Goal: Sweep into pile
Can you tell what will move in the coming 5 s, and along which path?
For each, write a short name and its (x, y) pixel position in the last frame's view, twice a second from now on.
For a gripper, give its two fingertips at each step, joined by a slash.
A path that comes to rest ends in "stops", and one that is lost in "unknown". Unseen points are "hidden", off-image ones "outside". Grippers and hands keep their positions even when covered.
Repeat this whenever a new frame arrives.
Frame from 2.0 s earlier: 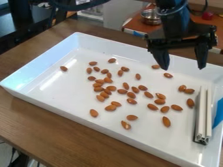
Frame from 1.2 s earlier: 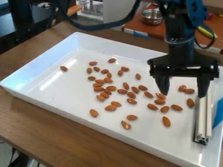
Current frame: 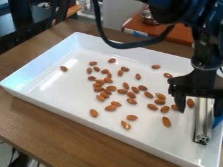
silver aluminum bar: (203, 115) (201, 115) (191, 114) (162, 109) (128, 102) (94, 95) (85, 91) (114, 88) (146, 85) (180, 83) (196, 95)
brown almonds: (128, 90) (128, 90) (128, 90) (119, 88) (105, 85) (91, 82) (83, 81) stops
black robot gripper: (182, 112)/(220, 117) (192, 117)/(212, 120) (184, 116)/(201, 118) (155, 110)/(171, 113) (122, 102)/(137, 105) (89, 93)/(102, 98) (80, 88)/(93, 93) (107, 85)/(123, 90) (139, 83)/(156, 88) (172, 84)/(189, 87) (190, 96)/(206, 100)

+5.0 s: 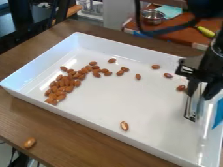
silver aluminum bar: (196, 95) (198, 99) (200, 98) (176, 88) (147, 80) (119, 76) (96, 73) (80, 69) (94, 59) (140, 81) (160, 103)
brown almonds: (81, 81) (81, 80) (82, 80) (81, 80) (79, 79) (75, 79) (68, 79) (58, 79) (56, 78) stops
black robot gripper: (190, 96)/(206, 100) (192, 101)/(208, 105) (193, 99)/(209, 104) (169, 90)/(184, 92) (140, 82)/(154, 83) (112, 77)/(125, 78) (90, 71)/(102, 74) (73, 67)/(86, 71) (88, 56)/(102, 59) (133, 77)/(148, 80) (153, 98)/(169, 101)

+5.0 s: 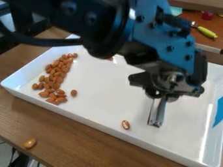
silver aluminum bar: (160, 103) (141, 104) (123, 105) (109, 94) (96, 83) (96, 74) (148, 77) (159, 81) (153, 80) (131, 74) (102, 68)
black robot gripper: (153, 98)/(169, 101) (135, 99)/(150, 103) (116, 100)/(130, 104) (103, 89)/(117, 93) (89, 78)/(103, 82) (89, 70)/(103, 74) (142, 76)/(156, 78) (153, 80)/(166, 82) (147, 80)/(160, 82) (125, 73)/(138, 75) (96, 67)/(109, 68)

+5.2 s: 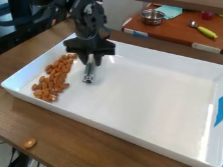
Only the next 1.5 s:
silver aluminum bar: (91, 66) (86, 66) (132, 82) (171, 106)
black robot gripper: (85, 64)/(98, 66) (80, 64)/(94, 66) (125, 79)/(140, 82) (166, 98)/(184, 102)

